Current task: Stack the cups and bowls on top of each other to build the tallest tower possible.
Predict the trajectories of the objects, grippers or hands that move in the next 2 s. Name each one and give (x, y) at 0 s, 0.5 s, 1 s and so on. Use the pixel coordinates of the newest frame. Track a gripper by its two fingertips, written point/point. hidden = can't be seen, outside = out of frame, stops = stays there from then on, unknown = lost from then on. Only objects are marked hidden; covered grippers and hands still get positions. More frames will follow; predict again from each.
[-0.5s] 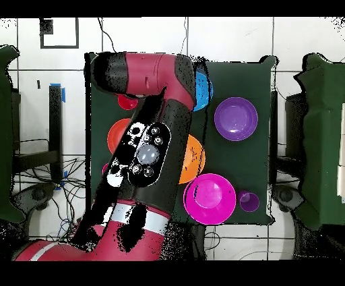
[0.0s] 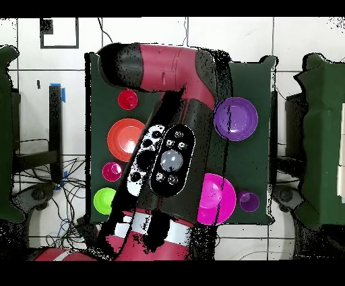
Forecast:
gripper: (168, 60)/(180, 64) (174, 61)/(187, 64) (170, 65)/(182, 68) (158, 73)/(170, 75) (154, 76)/(166, 77)

